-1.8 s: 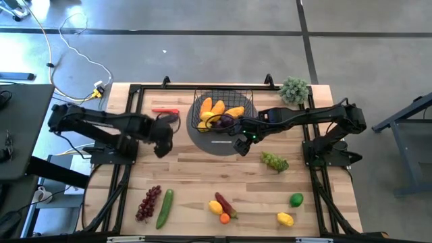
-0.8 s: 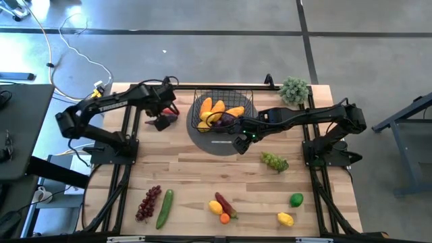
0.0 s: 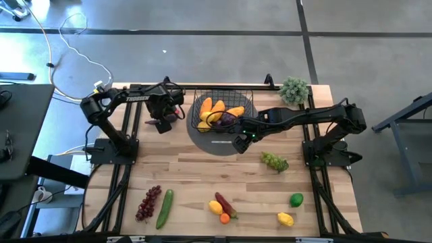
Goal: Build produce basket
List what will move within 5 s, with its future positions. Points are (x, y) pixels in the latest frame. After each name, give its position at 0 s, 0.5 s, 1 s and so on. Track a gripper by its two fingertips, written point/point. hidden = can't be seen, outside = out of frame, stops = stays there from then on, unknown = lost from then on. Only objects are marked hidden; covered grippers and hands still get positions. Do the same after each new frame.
long purple eggplant: (162, 121) (162, 121) (162, 121) (163, 119) (165, 114) (172, 106) (183, 95) (192, 93) (200, 98) (205, 102) (205, 104)
robot's left gripper: (153, 116)/(157, 125) (152, 120)/(156, 129) (154, 124)/(155, 127) (157, 125)/(157, 127) (159, 124)/(160, 126) (168, 119)/(169, 120) (186, 103)/(187, 104) (198, 103)/(199, 104) (205, 108)/(206, 109) (205, 113)/(206, 113) (202, 112)/(207, 114)
robot's right gripper: (238, 143)/(247, 135) (238, 143)/(247, 135) (238, 143)/(247, 135) (238, 143)/(247, 135) (238, 143)/(247, 134) (238, 137)/(247, 128) (239, 123)/(249, 115) (243, 110)/(253, 102) (246, 105)/(256, 97) stops

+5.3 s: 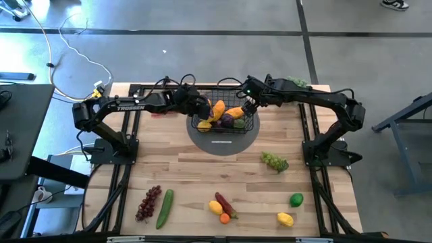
robot's left gripper: (203, 111)/(208, 112) (201, 101)/(205, 103) (196, 96)/(199, 99) (194, 96)/(197, 100) (194, 96)/(197, 100) (194, 96)/(197, 100) (193, 108)/(196, 113) (195, 116)/(198, 121) stops
robot's right gripper: (250, 104)/(259, 95) (250, 107)/(260, 99) (251, 129)/(261, 121) (263, 147)/(273, 138) (274, 154)/(284, 144) (280, 180)/(289, 169) (285, 200)/(294, 189) (283, 218)/(291, 206) (285, 227)/(293, 214) (282, 227)/(289, 215) (282, 226)/(286, 220)

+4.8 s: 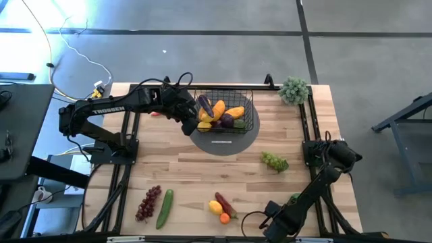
small yellow pepper: hidden hidden hidden hidden hidden hidden (217, 110) (214, 116) (211, 123) stops
robot's left gripper: (196, 118)/(198, 122) (196, 119)/(198, 124) (193, 114)/(194, 119) (191, 109)/(193, 114) (190, 109)/(193, 114) (190, 110)/(193, 113) (188, 110)/(193, 115) (186, 113)/(192, 117) (187, 117)/(192, 122) (189, 127)/(193, 133) (189, 143)/(191, 151)
robot's right gripper: (283, 227)/(289, 217) (275, 225)/(278, 220) (256, 205)/(260, 201) (237, 172)/(240, 169) (222, 143)/(224, 140) (217, 118)/(219, 115) (218, 116)/(220, 113) (217, 120)/(219, 116) (217, 122)/(220, 115) (218, 124)/(222, 117) (220, 119)/(225, 113)

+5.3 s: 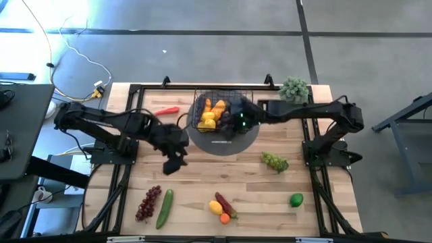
green cucumber: (165, 209) (165, 209) (165, 209) (165, 209) (165, 209) (166, 210) (168, 207) (172, 203) (181, 180) (188, 150) (199, 121)
robot's left gripper: (187, 155)/(187, 165) (172, 171)/(175, 181) (163, 188)/(169, 196) (162, 195)/(169, 201) (162, 198)/(170, 203) (164, 198)/(172, 202) (166, 202)/(173, 205) (173, 198)/(177, 201) (186, 175)/(189, 179) (193, 145)/(195, 149) (203, 118)/(206, 121)
robot's right gripper: (220, 130)/(226, 124) (223, 150)/(230, 144) (225, 156)/(232, 150) (227, 159)/(233, 152) (228, 159)/(234, 152) (228, 160)/(234, 152) (228, 160)/(234, 152) (228, 160)/(234, 152) (228, 159)/(234, 151) (238, 150)/(246, 144) (238, 133)/(247, 128)

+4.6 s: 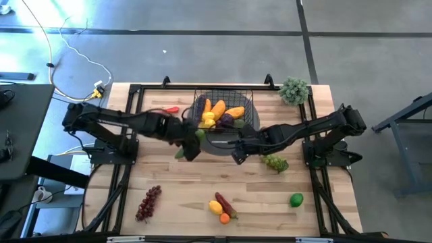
green cucumber: (190, 144) (201, 115) (200, 105) (204, 107) (205, 107) (214, 104) stops
robot's left gripper: (194, 140)/(196, 144) (204, 112)/(207, 115) (201, 96)/(205, 98) (203, 101)/(207, 103) (203, 102)/(208, 104) (200, 100)/(208, 102) (200, 94)/(206, 97) (189, 99)/(194, 104) (183, 109)/(187, 115) (184, 117)/(187, 124) (184, 118)/(187, 126)
robot's right gripper: (238, 148)/(246, 141) (238, 130)/(247, 124) (236, 119)/(244, 113) (239, 112)/(247, 105) (240, 112)/(247, 105) (240, 112)/(247, 105) (238, 114)/(246, 108) (229, 130)/(236, 125) (226, 161)/(232, 155) (230, 181)/(236, 174) (225, 199)/(232, 192)

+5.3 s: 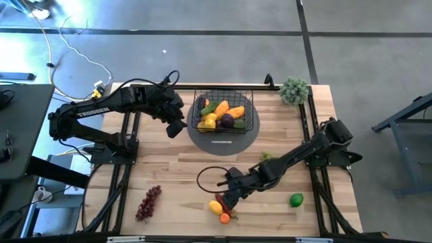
long dark red pepper: (226, 205) (226, 205) (226, 205) (227, 203) (231, 201) (224, 184) (218, 154) (214, 125) (212, 111) (209, 104) (207, 105)
robot's left gripper: (184, 118)/(187, 126) (184, 118)/(187, 125) (183, 116)/(186, 123) (183, 116)/(187, 123) (183, 116)/(186, 123) (182, 111)/(185, 118) (179, 104)/(183, 111) (175, 98)/(181, 104) (172, 94)/(179, 99) stops
robot's right gripper: (225, 201)/(231, 195) (226, 204)/(232, 198) (223, 209)/(230, 203) (227, 207)/(233, 202) (232, 202)/(233, 201) (224, 188)/(226, 187) (217, 158)/(218, 157) (213, 127)/(213, 126) (215, 107)/(215, 105) (209, 106)/(209, 104) (206, 107)/(206, 103)

